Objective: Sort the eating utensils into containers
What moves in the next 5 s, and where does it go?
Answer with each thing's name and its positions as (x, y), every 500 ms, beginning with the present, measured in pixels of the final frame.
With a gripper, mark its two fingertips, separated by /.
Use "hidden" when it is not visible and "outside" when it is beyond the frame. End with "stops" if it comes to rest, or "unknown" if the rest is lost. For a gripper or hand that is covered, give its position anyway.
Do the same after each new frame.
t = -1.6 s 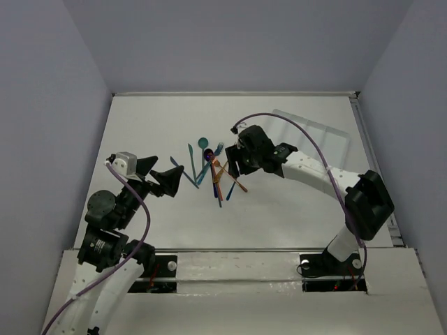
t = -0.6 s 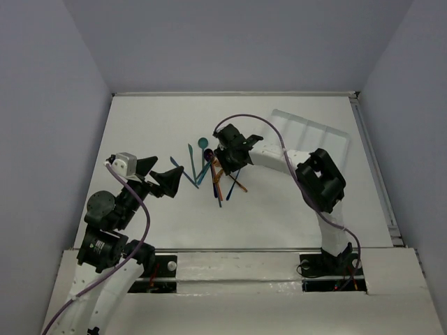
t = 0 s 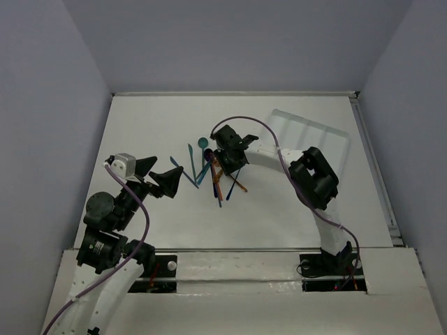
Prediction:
copper fork: (230, 175) (259, 156) (288, 137) (293, 138) (289, 142) stops
shiny blue fork: (237, 176) (237, 176) (237, 176) (237, 176) (237, 176) (237, 176) (237, 176) (235, 175) (233, 173) (234, 174) (246, 168)
right gripper: (226, 174)/(229, 172) (256, 156)/(259, 155) (286, 138)/(289, 138) (292, 136)/(295, 138) (288, 140)/(291, 141) (274, 142)/(284, 147) (239, 161)/(249, 163) (231, 176)/(241, 177) (230, 174)/(238, 175) (231, 172)/(237, 173) (243, 167)/(247, 167)

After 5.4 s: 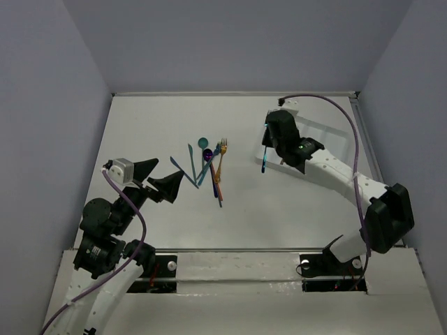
shiny blue fork: (266, 142) (276, 142) (285, 143) stops
ornate gold fork: (221, 161) (221, 161) (221, 161) (221, 161) (221, 161) (221, 161) (220, 160) (224, 159) (237, 154) (263, 149) (294, 143)
right gripper: (264, 144)/(267, 144) (274, 142)/(277, 143) (284, 140)/(287, 141) (281, 136)/(287, 138) (239, 149)/(247, 150) (218, 161)/(227, 162) (217, 165)/(222, 165) (222, 164)/(226, 164) (234, 162)/(239, 162) (260, 154)/(264, 155) (287, 145)/(292, 146)

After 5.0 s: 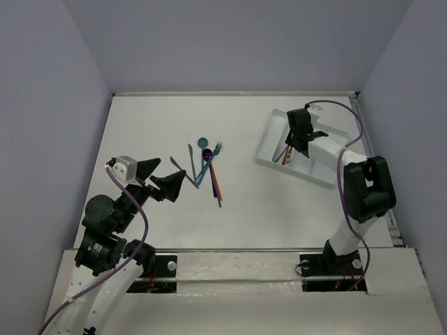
matte dark blue fork: (210, 161) (210, 161) (210, 161) (209, 161) (206, 163) (208, 170) stops
iridescent teal fork: (210, 164) (210, 164) (210, 164) (209, 164) (207, 165) (212, 174) stops
left gripper: (161, 158)/(186, 170) (161, 158)/(186, 170) (161, 158)/(186, 170) (160, 159)/(186, 171) (160, 159)/(185, 171) (160, 159)/(185, 171) (160, 159)/(185, 171) (160, 159)/(185, 171) (161, 159)/(186, 172) (163, 161)/(188, 174) (166, 163)/(190, 179)
right gripper: (289, 144)/(294, 146) (258, 147)/(266, 149) (218, 158)/(227, 158) (207, 164)/(214, 166) (205, 166)/(212, 168) (210, 177)/(217, 179) (208, 179)/(216, 179) (207, 178)/(214, 179) (201, 177)/(210, 178) stops

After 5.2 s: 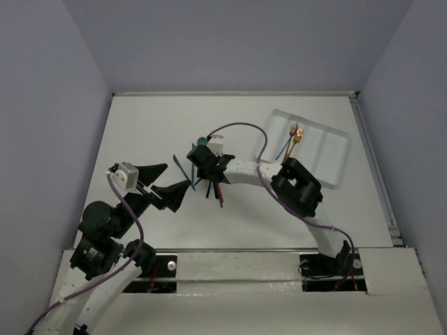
matte dark blue fork: (208, 170) (210, 169) (210, 169) (212, 167) (215, 164) (231, 150) (273, 132) (276, 135) (272, 140) stops
right gripper: (198, 176)/(207, 179) (201, 177)/(207, 180) (202, 177)/(207, 180) (208, 178)/(212, 179) (212, 176)/(216, 177) (228, 164)/(231, 164) (268, 142)/(271, 143) (270, 138)/(275, 140) (252, 143)/(263, 146) (218, 174)/(227, 175) (212, 186)/(222, 186)

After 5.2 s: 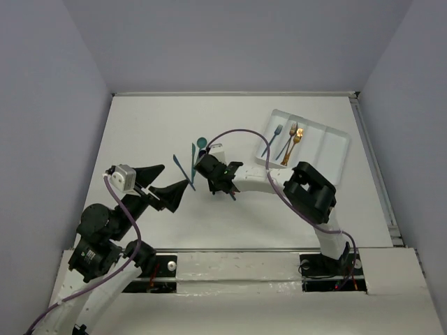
iridescent teal fork: (214, 170) (214, 170) (212, 170) (213, 168) (218, 167) (234, 146) (266, 132) (276, 132) (275, 137) stops
left gripper: (165, 165)/(189, 180) (165, 165)/(189, 180) (165, 165)/(189, 180) (165, 165)/(189, 180) (165, 165)/(189, 180) (165, 165)/(189, 180) (165, 165)/(189, 180) (167, 164)/(190, 178) (166, 163)/(190, 176) (164, 162)/(188, 175) (156, 161)/(182, 169)
right gripper: (210, 191)/(219, 191) (205, 188)/(216, 189) (206, 185)/(213, 186) (211, 182)/(215, 183) (217, 182)/(221, 182) (231, 160)/(235, 160) (261, 141)/(265, 142) (272, 138)/(276, 139) (269, 138)/(277, 141) (256, 139)/(266, 143) (222, 154)/(231, 155)

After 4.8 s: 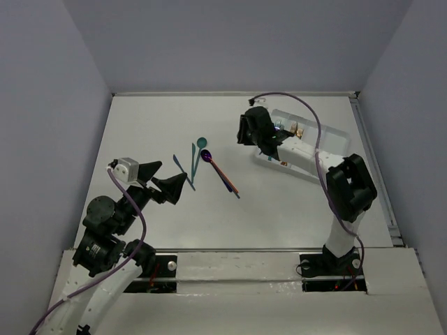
dark blue knife: (184, 172) (184, 172) (184, 172) (184, 172) (184, 172) (184, 172) (184, 172) (184, 172) (182, 174) (178, 177) (195, 146)
left gripper: (162, 161)/(187, 173) (147, 160)/(175, 163) (142, 161)/(170, 161) (146, 160)/(173, 162) (148, 160)/(175, 163) (148, 160)/(175, 163) (146, 160)/(173, 162) (143, 160)/(170, 161) stops
right gripper: (238, 142)/(248, 144) (197, 171)/(207, 170) (206, 174)/(214, 171) (221, 173)/(229, 170) (222, 174)/(231, 170) (215, 173)/(223, 170) (198, 174)/(206, 170) (183, 177)/(191, 172) (182, 182)/(189, 178) (178, 186)/(184, 183) (198, 158)/(203, 157)

